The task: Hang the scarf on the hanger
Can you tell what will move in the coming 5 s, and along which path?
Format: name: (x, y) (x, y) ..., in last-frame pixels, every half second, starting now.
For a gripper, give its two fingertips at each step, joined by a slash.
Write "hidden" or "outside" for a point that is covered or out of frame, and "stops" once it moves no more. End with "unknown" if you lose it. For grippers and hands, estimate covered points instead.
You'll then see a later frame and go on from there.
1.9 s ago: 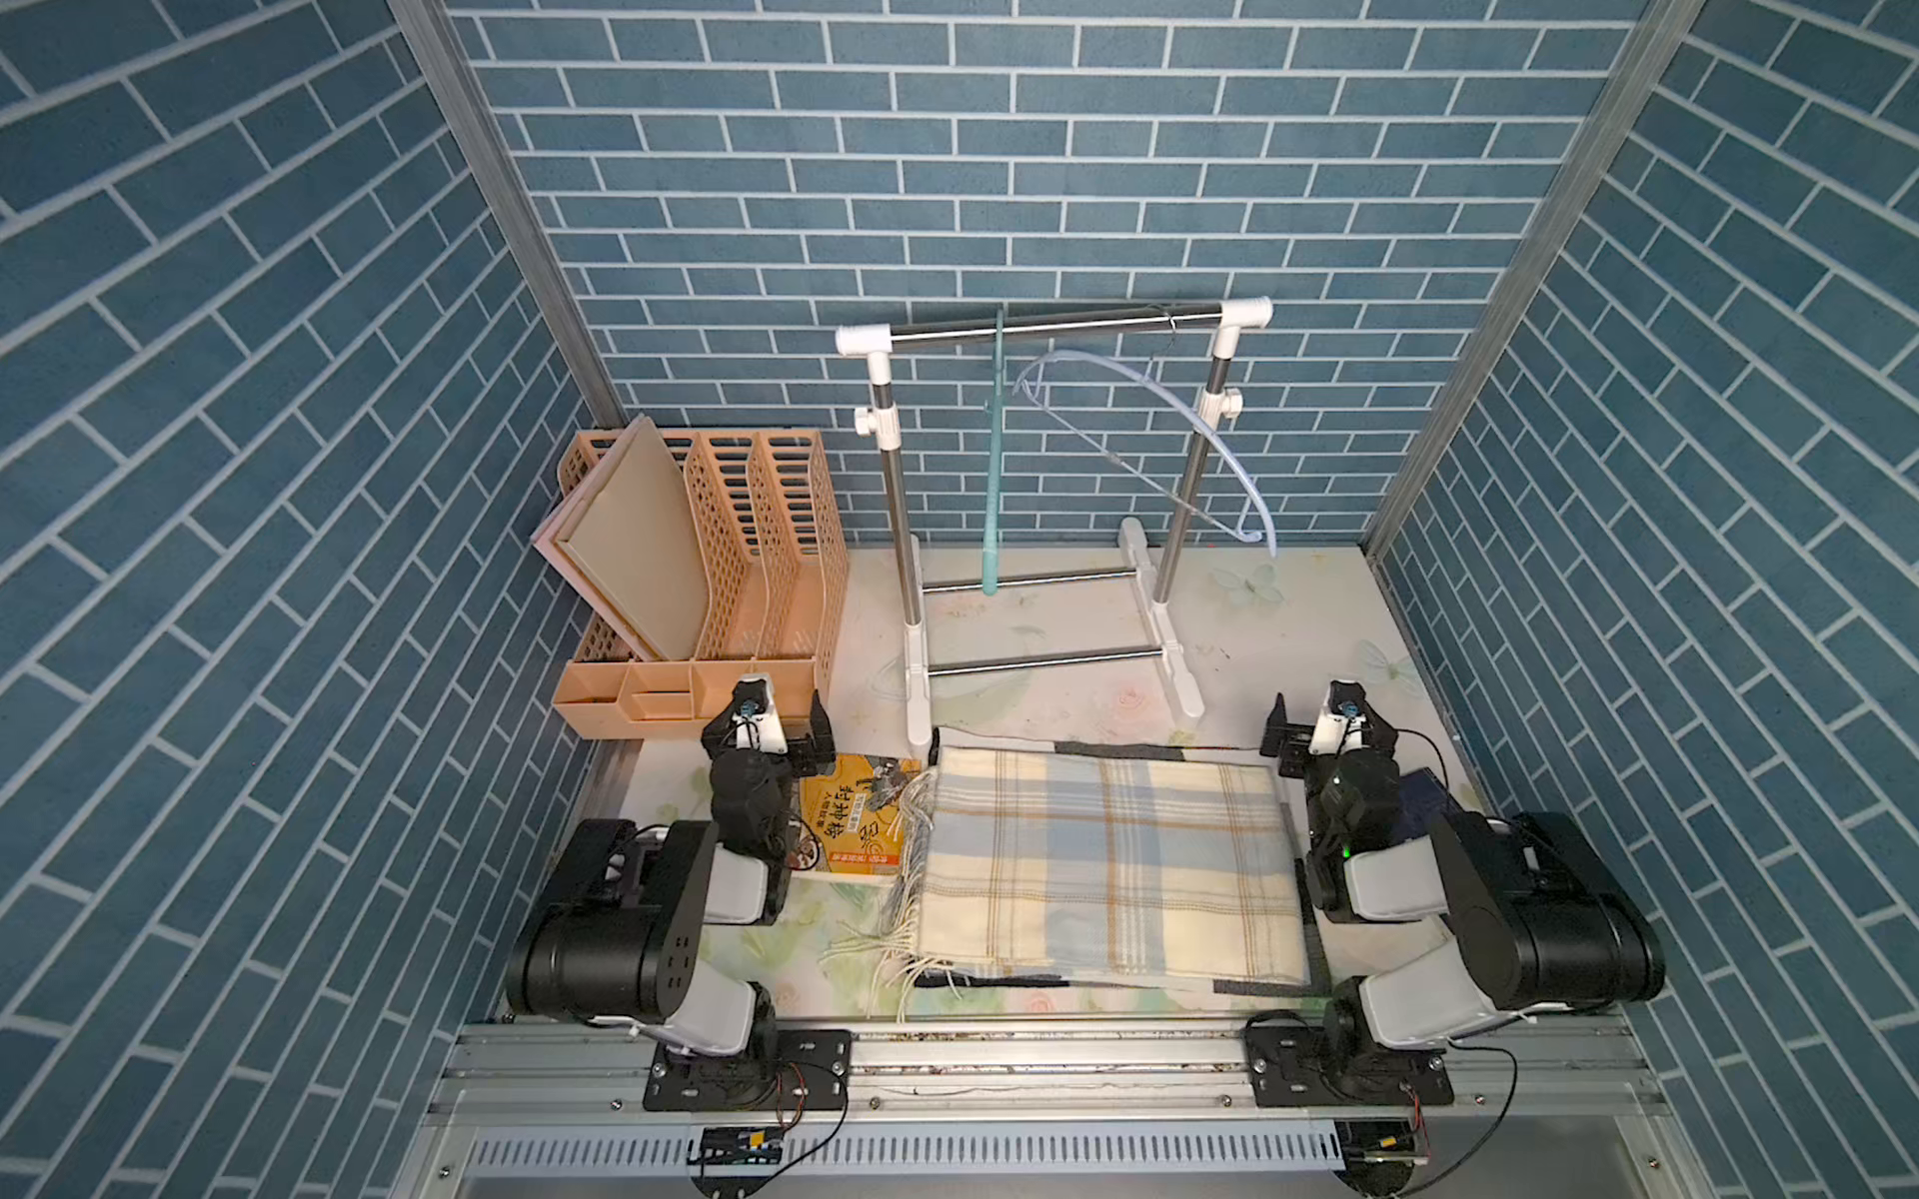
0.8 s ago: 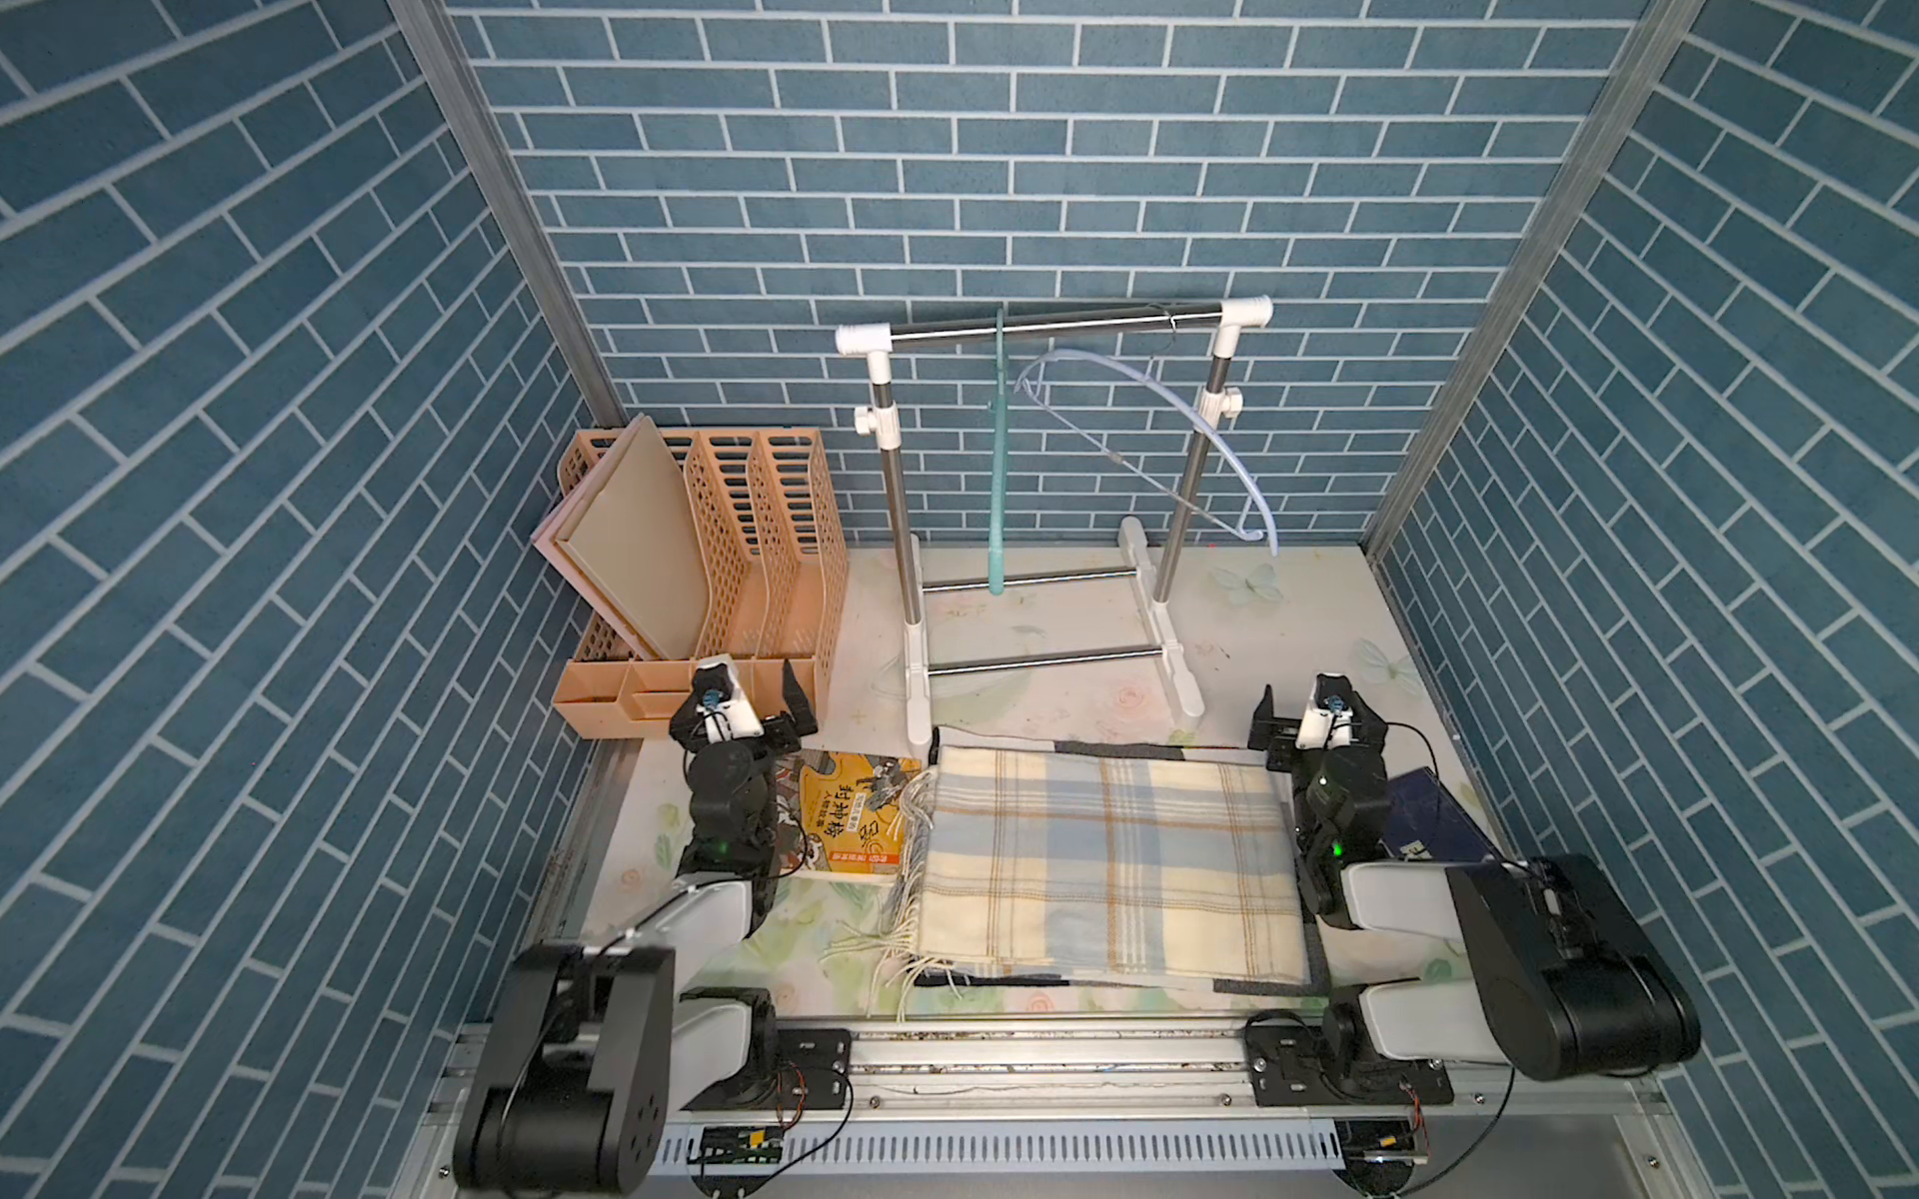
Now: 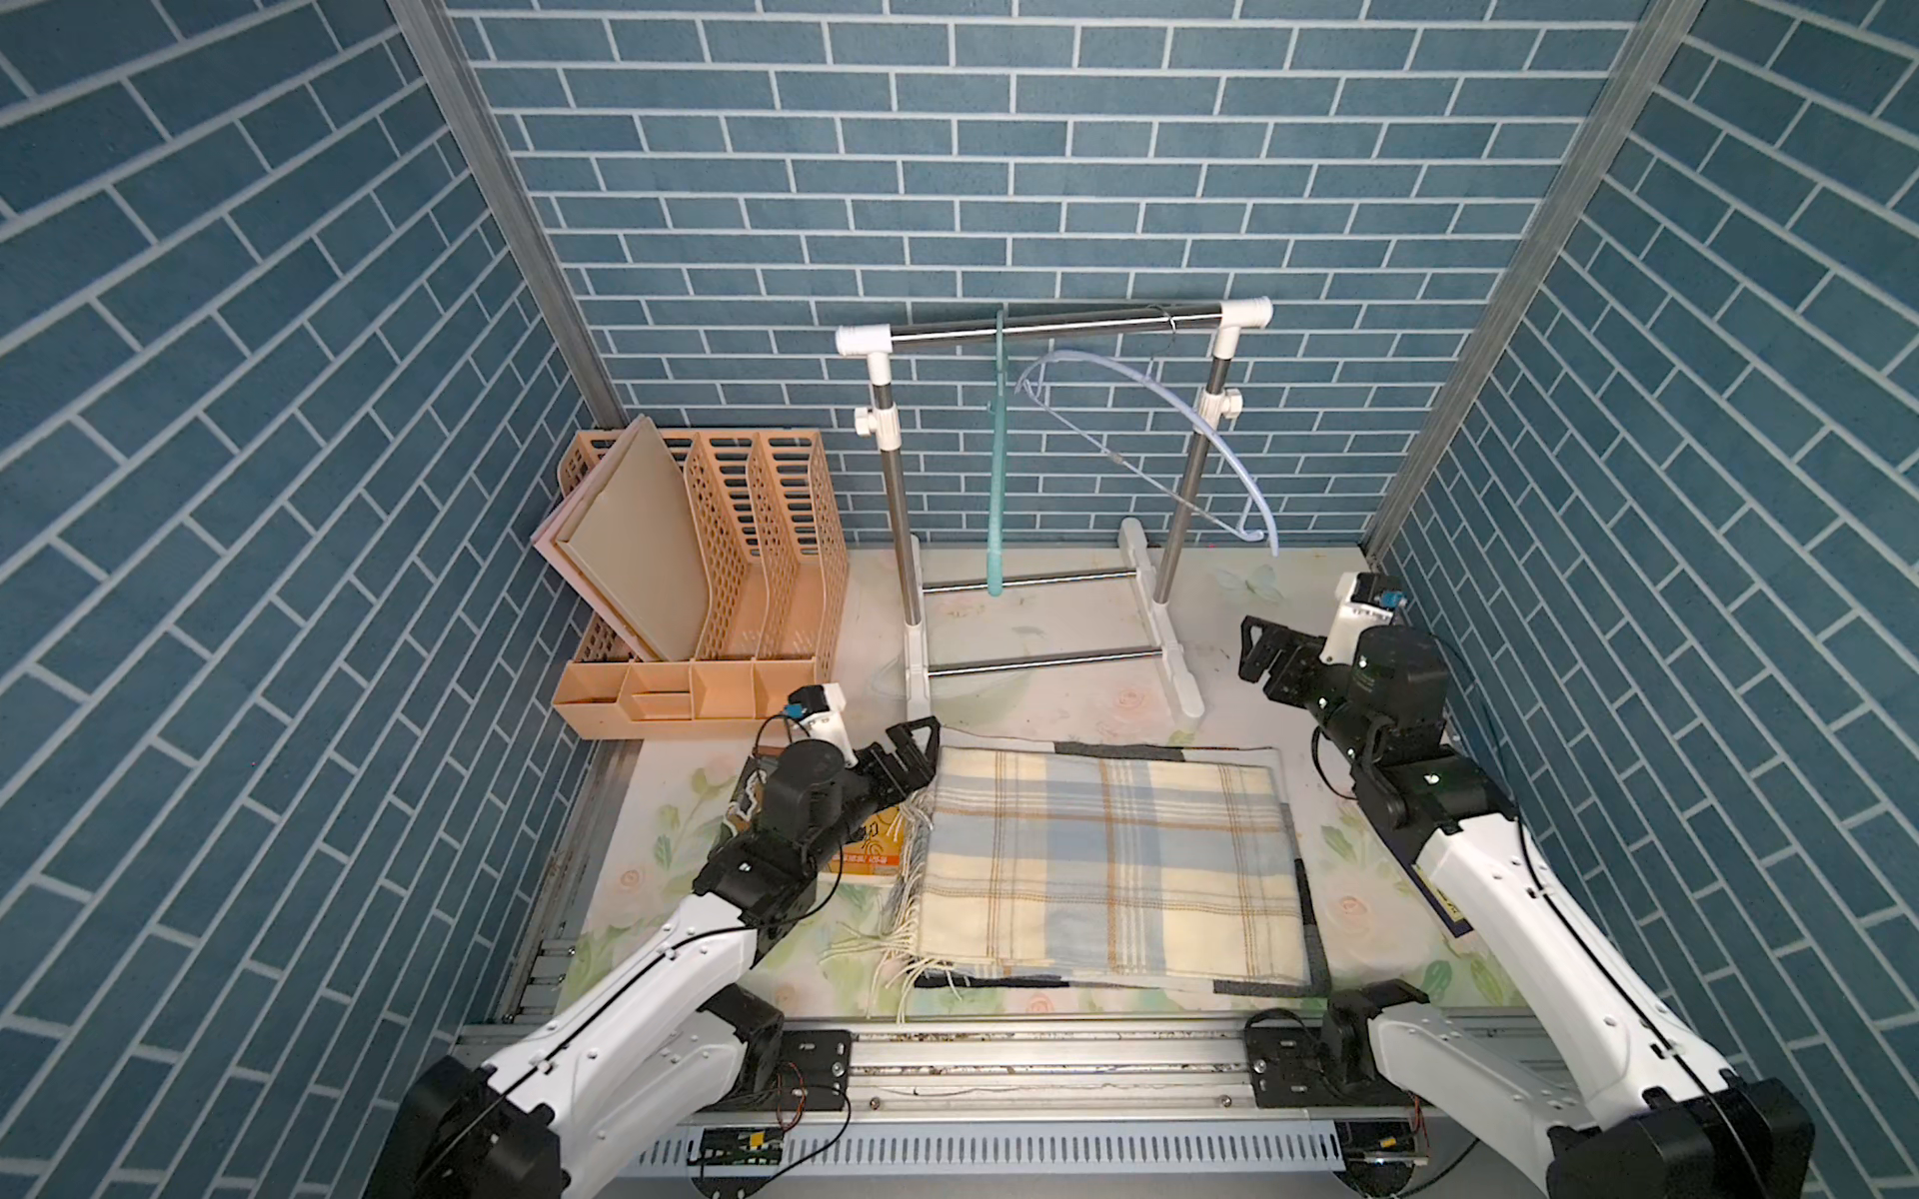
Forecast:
light blue plastic hanger: (1160, 441) (1160, 441) (1160, 441) (1162, 441) (1169, 444) (1165, 444) (1177, 446) (1192, 541) (1181, 678) (1163, 788) (1145, 807)
robot's left gripper: (885, 749)/(938, 723) (951, 776)/(1010, 769) (989, 788)/(1046, 792) (994, 793)/(1051, 799) (997, 794)/(1054, 802) (995, 784)/(1053, 792) (987, 782)/(1046, 790) (974, 776)/(1034, 782) (984, 795)/(1051, 805) (1020, 776)/(1098, 776) (1078, 747)/(1158, 743)
robot's right gripper: (1245, 620)/(1315, 639) (1236, 484)/(1312, 484) (1176, 416)/(1246, 397) (1159, 422)/(1201, 408) (1168, 419)/(1177, 415) (1165, 413)/(1174, 410) (1182, 409)/(1191, 406) (1225, 495)/(1235, 492) (1227, 675)/(1237, 674) (1166, 779)/(1176, 778) (1157, 800)/(1167, 798)

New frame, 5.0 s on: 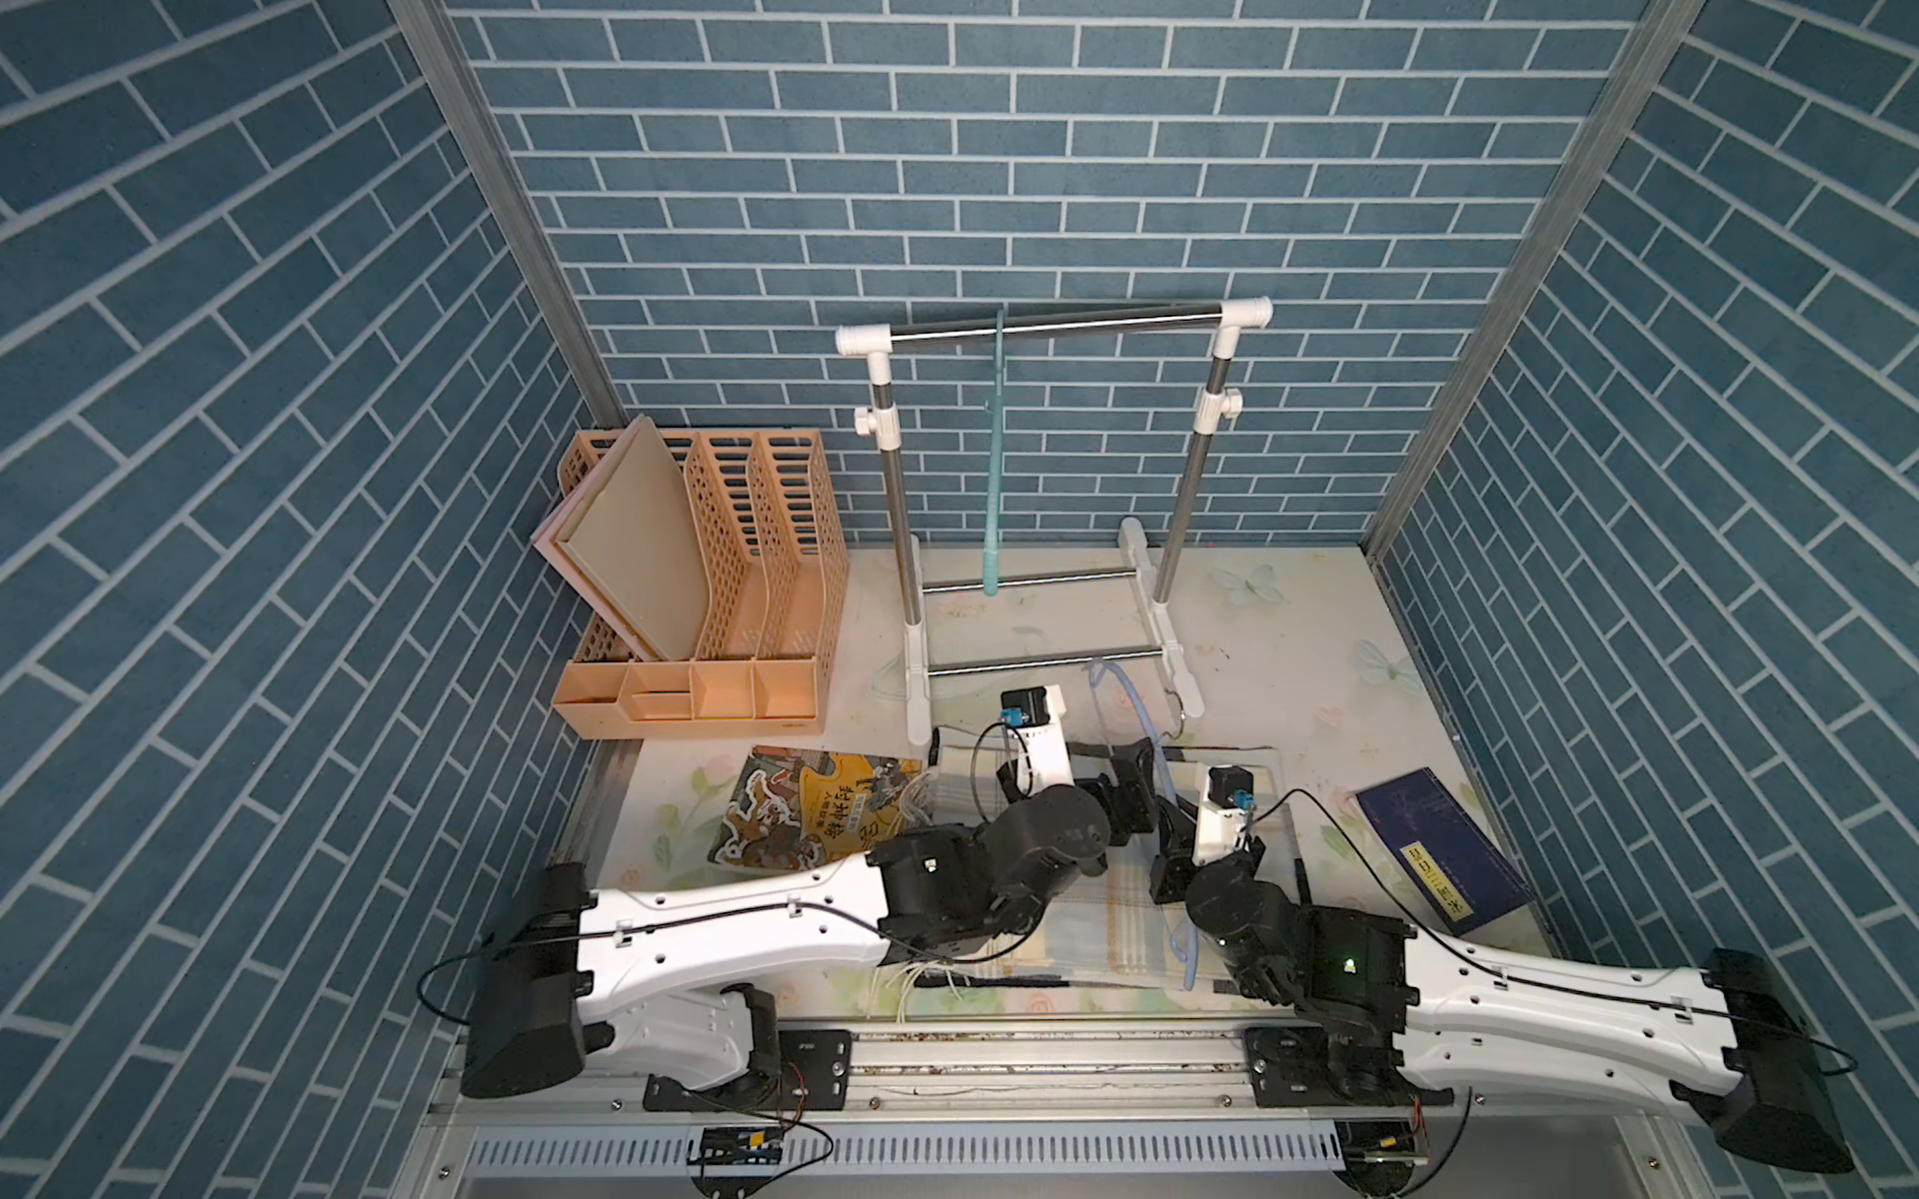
light blue plastic hanger: (1145, 806) (1142, 809) (1141, 811) (1141, 812) (1140, 810) (1140, 803) (1120, 818) (1112, 853) (1107, 864) stops
robot's left gripper: (1071, 750)/(1152, 746) (1121, 713)/(1202, 701) (1128, 710)/(1197, 696) (1157, 712)/(1165, 710) (1150, 717)/(1155, 716) (1150, 697)/(1154, 697) (1106, 709)/(1111, 709) (1083, 754)/(1088, 753) stops
robot's right gripper: (1158, 800)/(1167, 799) (1150, 806)/(1160, 805) (1145, 808)/(1154, 807) (1146, 808)/(1156, 807) (1114, 819)/(1178, 804) (1092, 860)/(1162, 819) (1160, 790)/(1235, 775) (1246, 801)/(1298, 827) (1262, 818)/(1296, 838) (1273, 824)/(1301, 839) (1278, 830)/(1284, 833)

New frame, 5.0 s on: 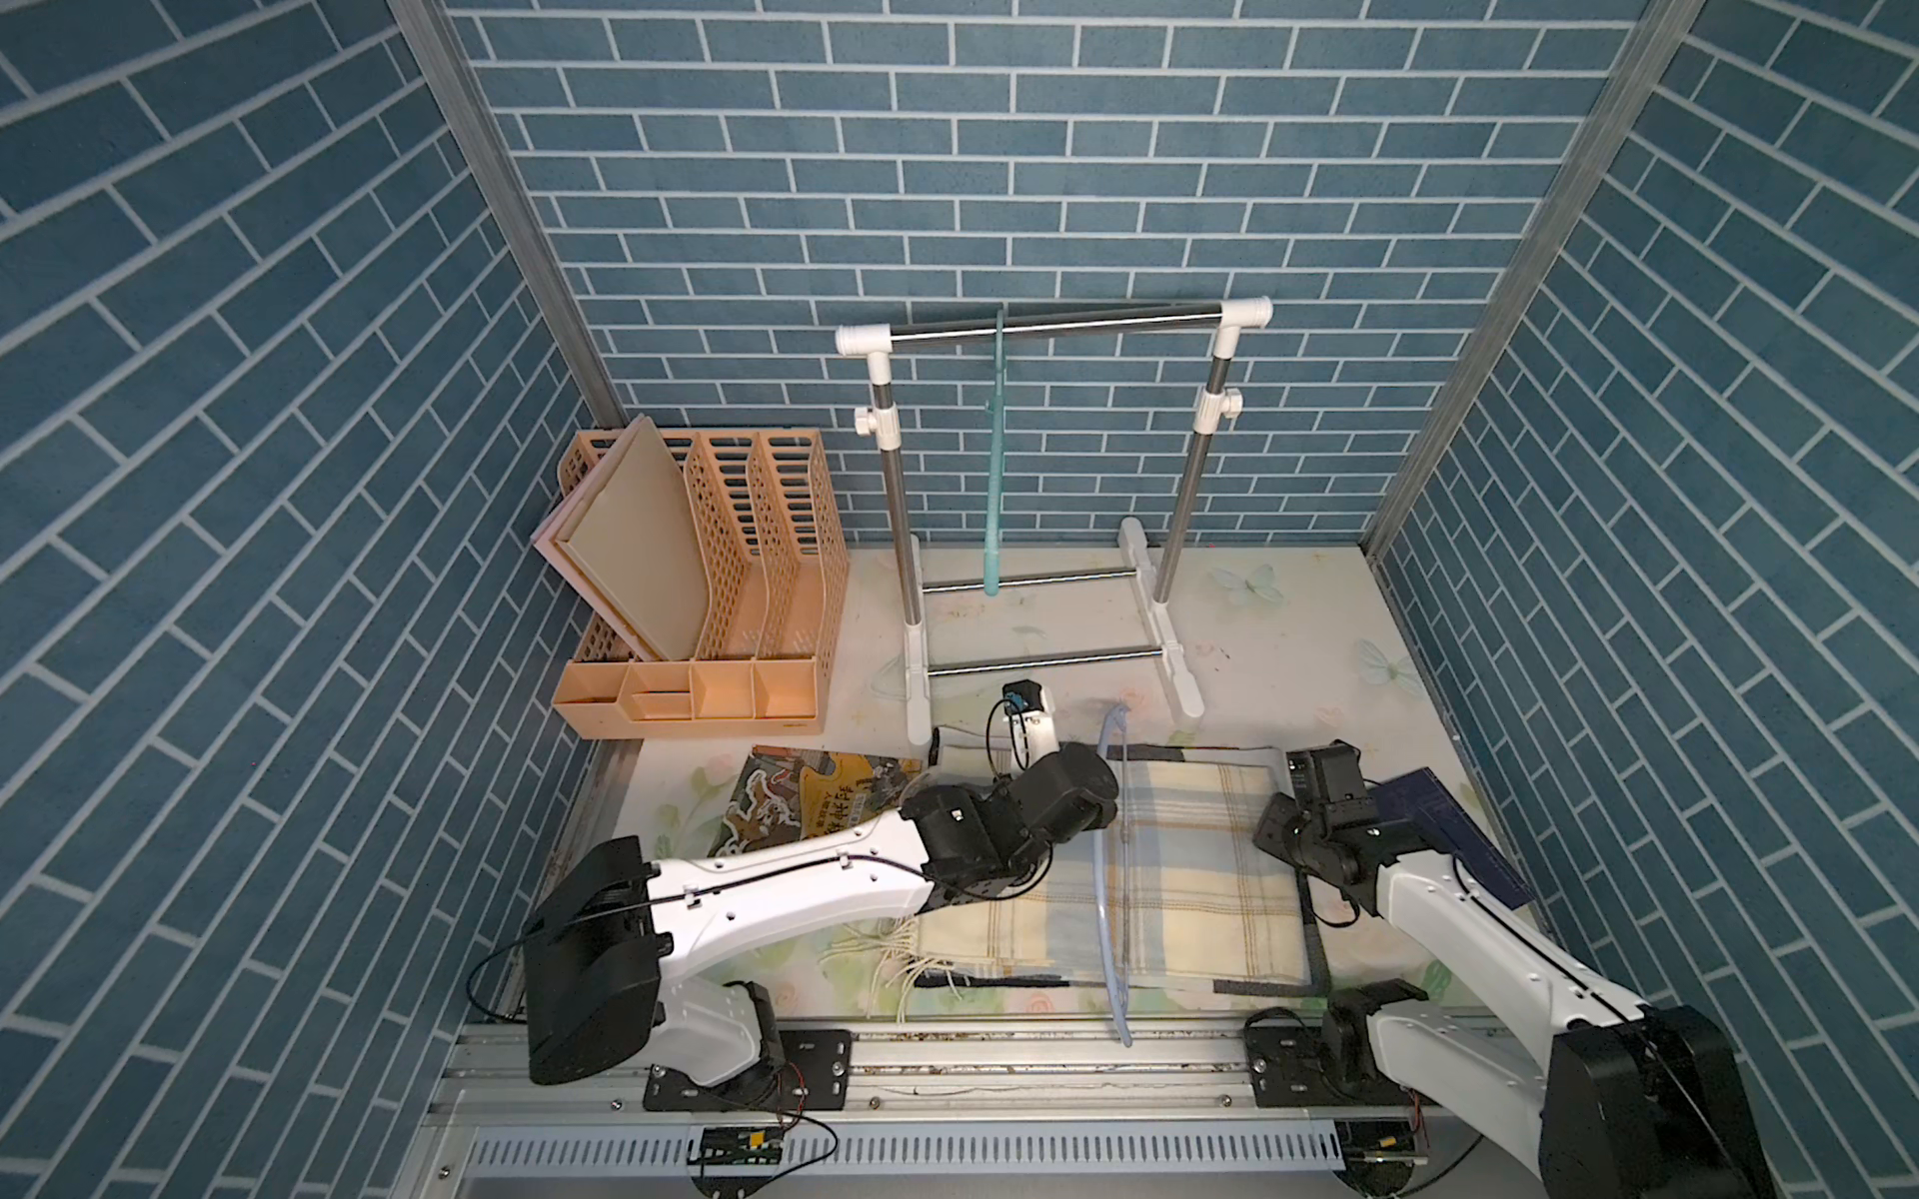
cream and blue plaid scarf: (1097, 866) (1097, 866) (1097, 866) (1097, 866) (1097, 866) (1087, 864) (1047, 857) (1041, 857) stops
robot's right gripper: (1278, 830)/(1283, 832) (1274, 827)/(1308, 846) (1249, 790)/(1296, 802) (1264, 836)/(1295, 846) (1278, 842)/(1279, 843) (1242, 813)/(1243, 814) (1112, 786)/(1114, 787) (1070, 800)/(1071, 800) (1036, 796)/(1037, 797) (1031, 807)/(1048, 816) (1066, 808)/(1088, 815)

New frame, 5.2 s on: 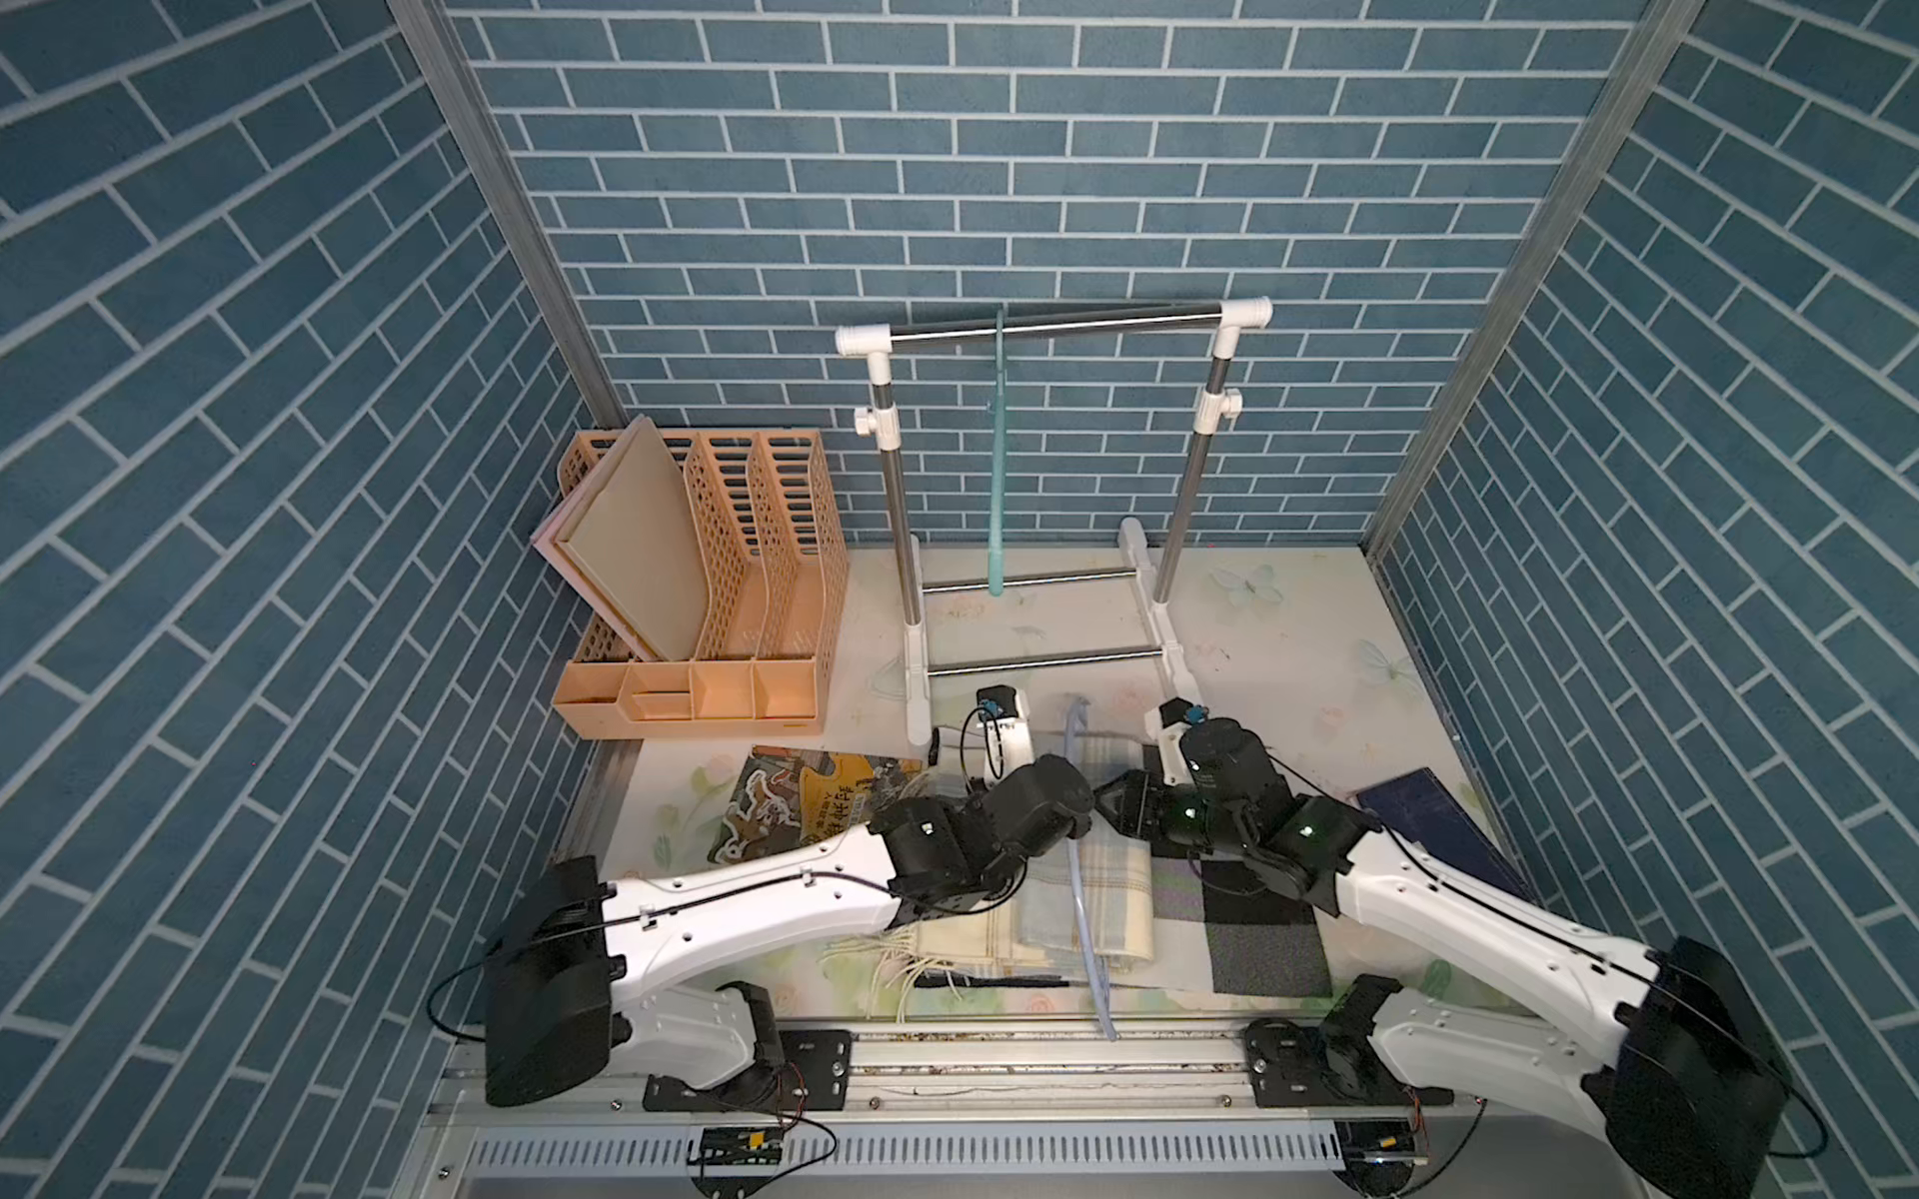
light blue plastic hanger: (1083, 860) (1100, 850) (1108, 842) (1102, 842) (1097, 842) (1096, 843) (1102, 848) (1107, 848) (1115, 842) (1123, 839) (1131, 839)
robot's left gripper: (1053, 764)/(1057, 763) (1086, 746)/(1091, 746) (1093, 740)/(1098, 740) (1085, 737)/(1090, 736) (1074, 734)/(1079, 733) (1075, 735)/(1079, 734) (1067, 759)/(1108, 753) (1097, 752)/(1126, 749) (1110, 752)/(1138, 749) (1124, 751)/(1152, 748) (1148, 751)/(1176, 748)
robot's right gripper: (1090, 799)/(1114, 805) (1105, 853)/(1135, 847) (1098, 844)/(1135, 837) (1086, 828)/(1124, 825) (1075, 824)/(1114, 822) (1095, 825)/(1097, 825) (1097, 840)/(1099, 840) (1121, 864)/(1125, 863) (1133, 850)/(1175, 844) (1114, 838)/(1163, 832) (1124, 836)/(1169, 833)

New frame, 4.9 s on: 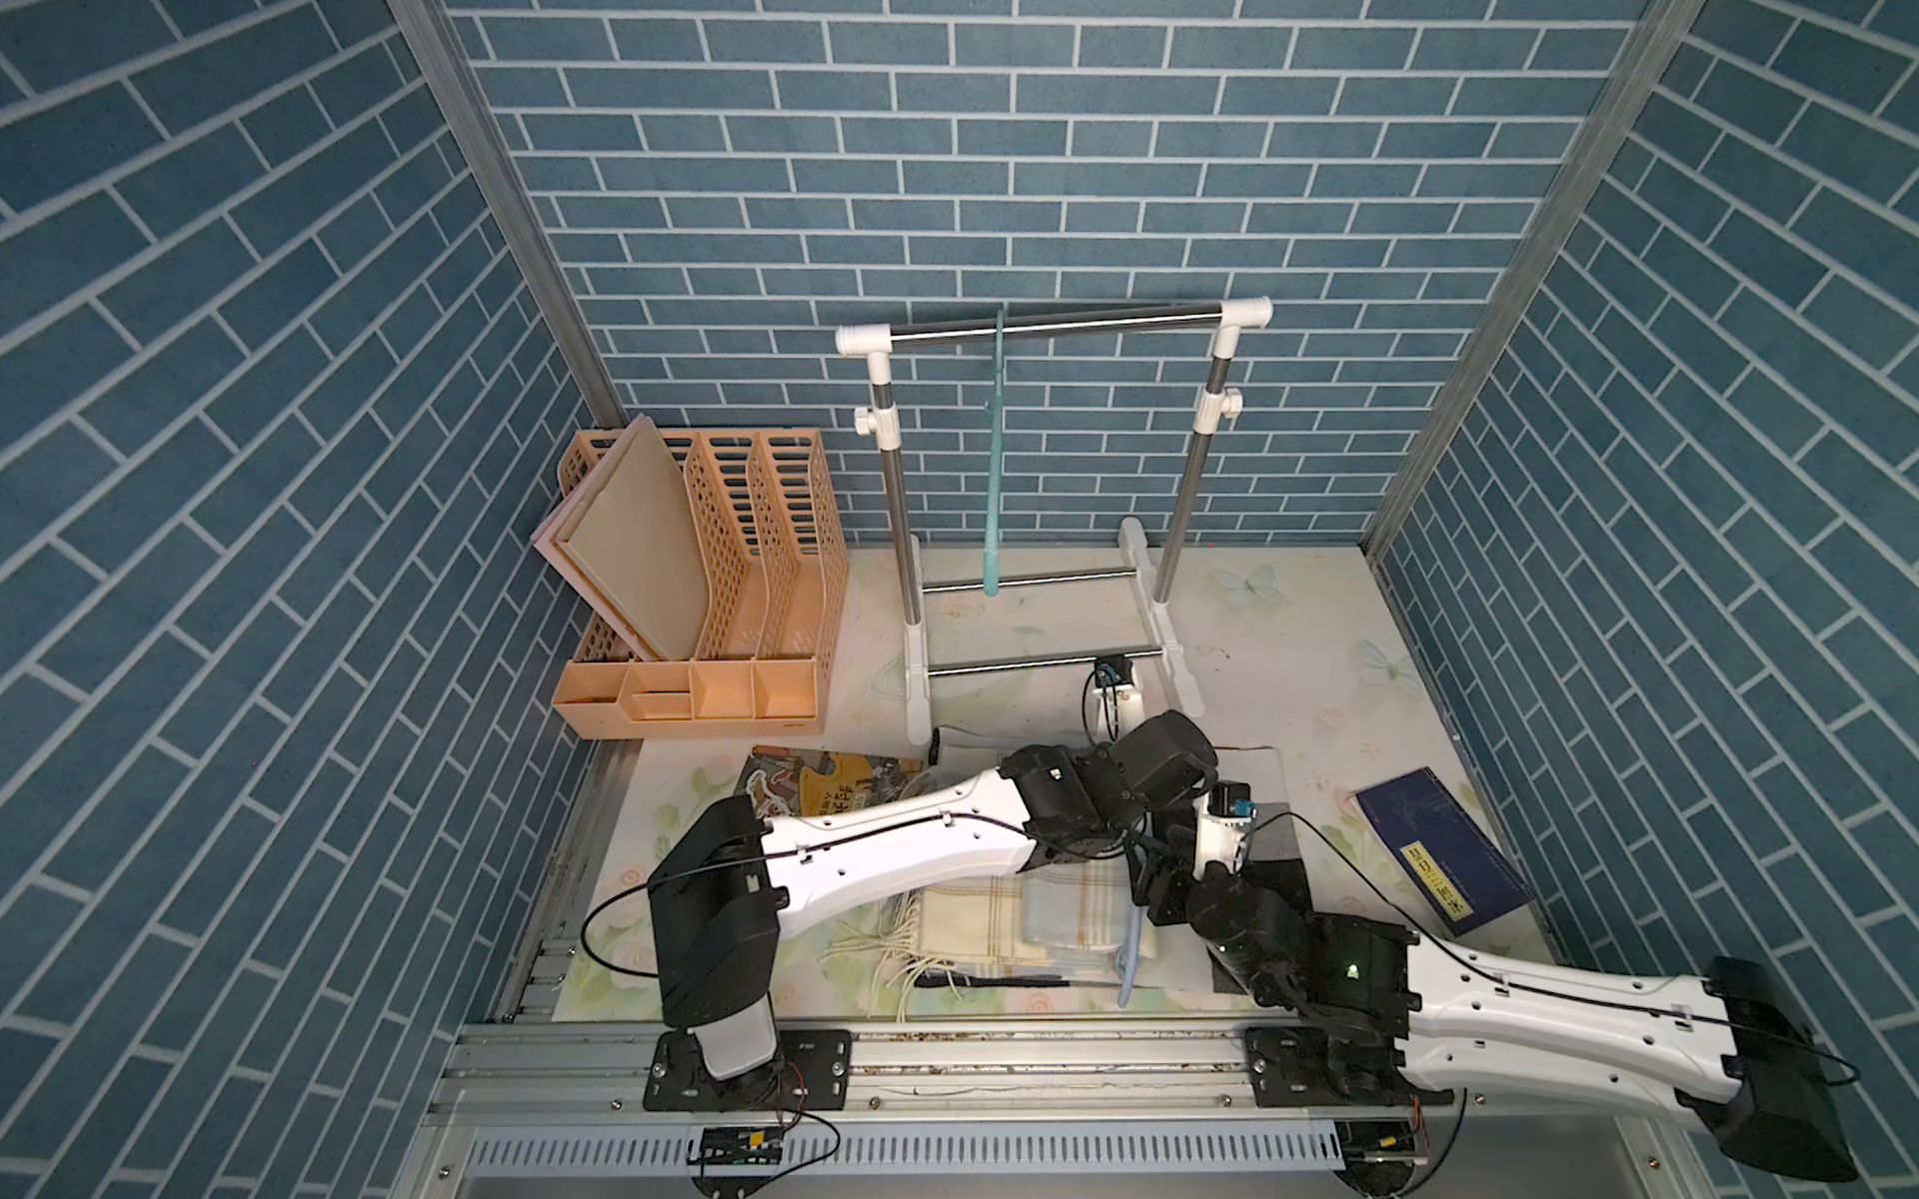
robot's left gripper: (1145, 752)/(1173, 750) (1152, 754)/(1184, 751) (1046, 748)/(1131, 734) (1018, 808)/(1081, 802) (1034, 825)/(1083, 821) (1051, 829)/(1068, 828) (1036, 806)/(1039, 806) (965, 797)/(969, 797) (933, 807)/(937, 806) (923, 834)/(926, 833) (924, 831)/(928, 830)
robot's right gripper: (1124, 834)/(1170, 832) (1133, 841)/(1149, 841) (1138, 841)/(1147, 841) (1144, 842)/(1152, 843) (1145, 843)/(1153, 843) (1144, 843)/(1152, 844) (1141, 834)/(1149, 835) (1116, 829)/(1125, 829) (1104, 826)/(1112, 827) (1098, 827)/(1107, 828) (1095, 839)/(1117, 840)

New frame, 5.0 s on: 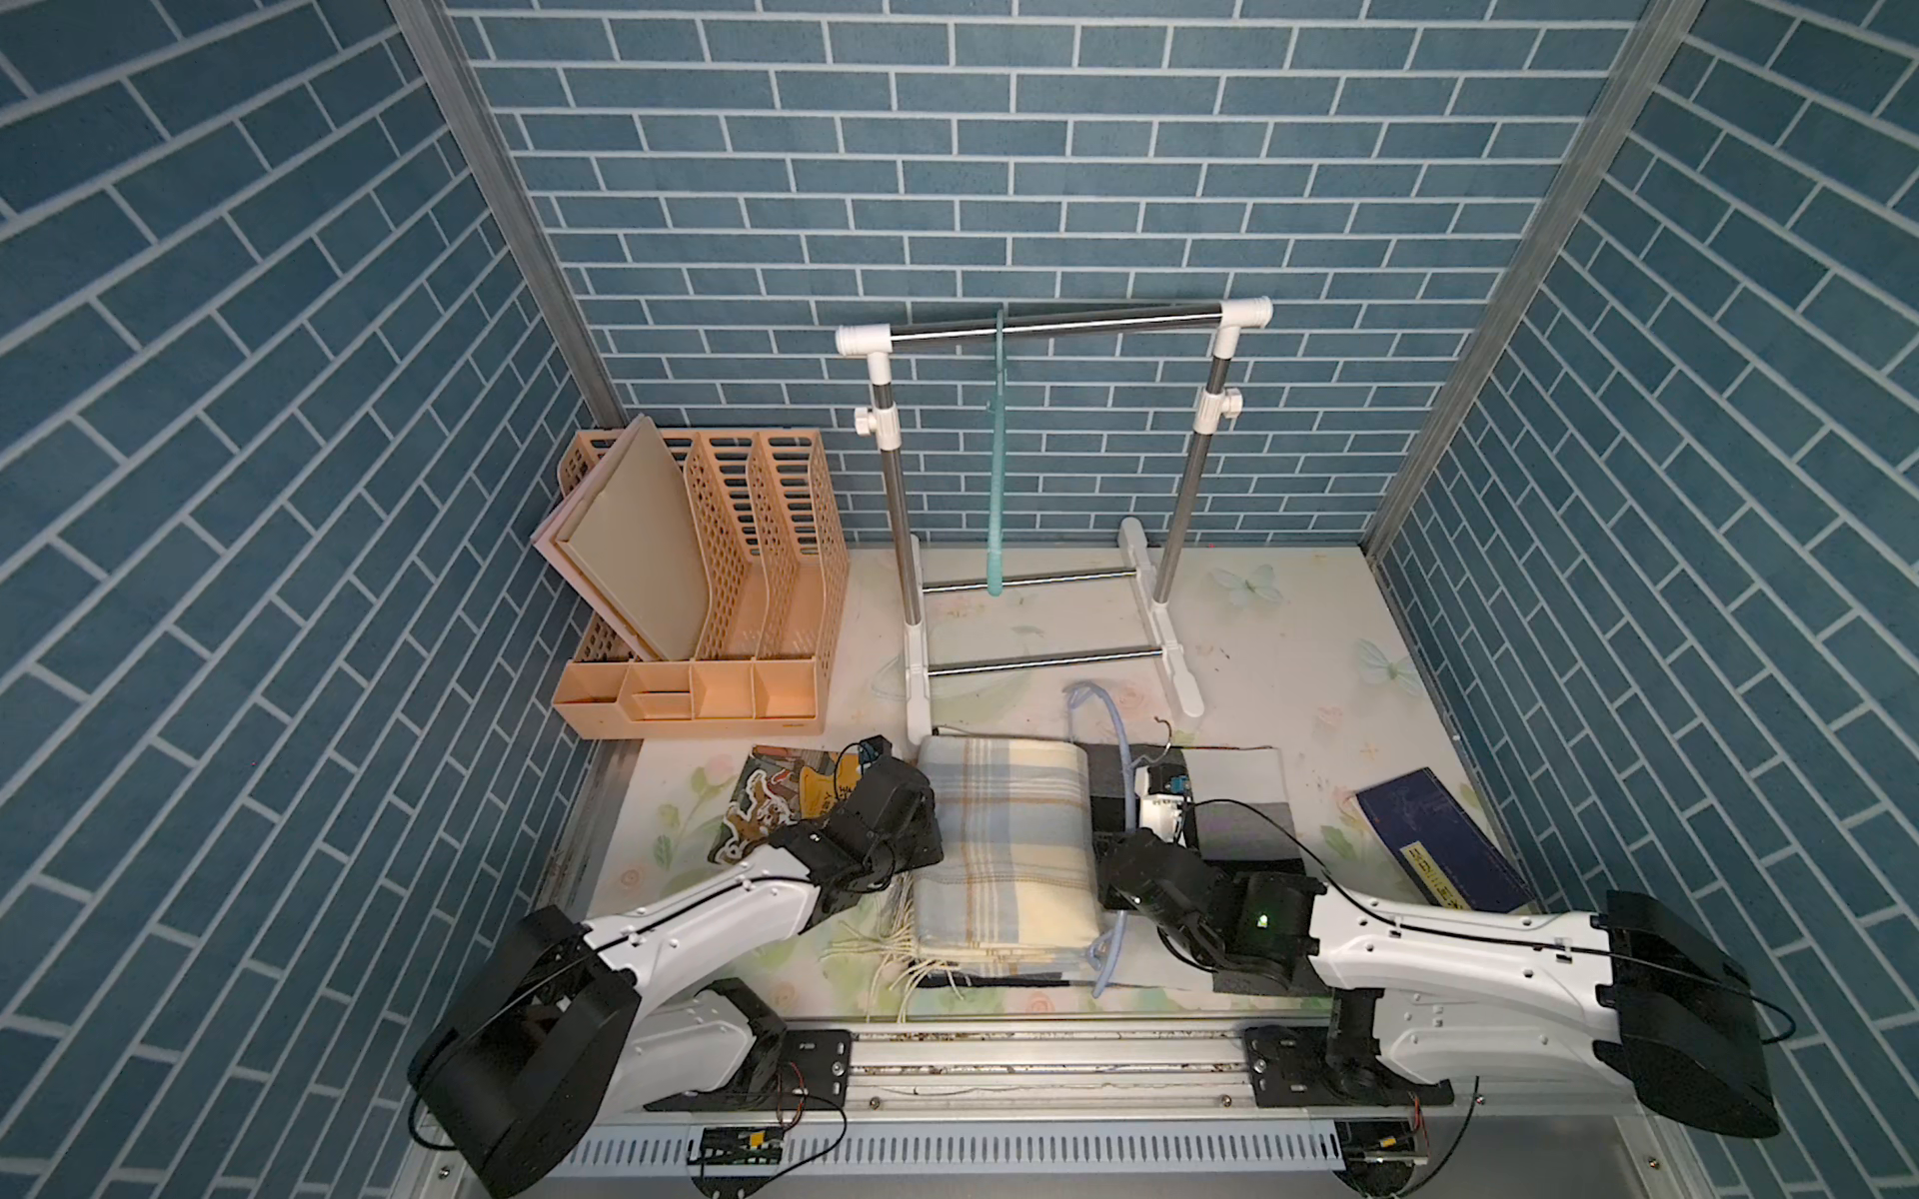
light blue plastic hanger: (1109, 830) (1118, 830) (1113, 824) (1104, 802) (1106, 750) (1125, 654) (1151, 567) (1158, 515) (1143, 485) (1149, 487) (1151, 501)
cream and blue plaid scarf: (1002, 851) (1002, 851) (1001, 850) (1000, 846) (1019, 816) (1064, 738) (1113, 660) (1125, 604) (1105, 569) (1111, 572) (1115, 590)
robot's left gripper: (924, 831)/(928, 830) (924, 830)/(928, 829) (917, 830)/(935, 825) (904, 795)/(949, 783) (911, 762)/(955, 752) (921, 724)/(965, 716) (923, 724)/(968, 716) (930, 712)/(974, 705) (934, 683)/(978, 674) (964, 578)/(1007, 565) (1069, 469)/(1102, 448)
robot's right gripper: (1095, 838)/(1117, 839) (1110, 847)/(1132, 849) (1121, 850)/(1130, 851) (1110, 815)/(1119, 815) (1109, 777)/(1119, 776) (1126, 671)/(1137, 669) (1164, 572)/(1176, 571) (1181, 504)/(1192, 503) (1156, 480)/(1167, 479) (1161, 477)/(1171, 477) (1158, 499)/(1167, 499)

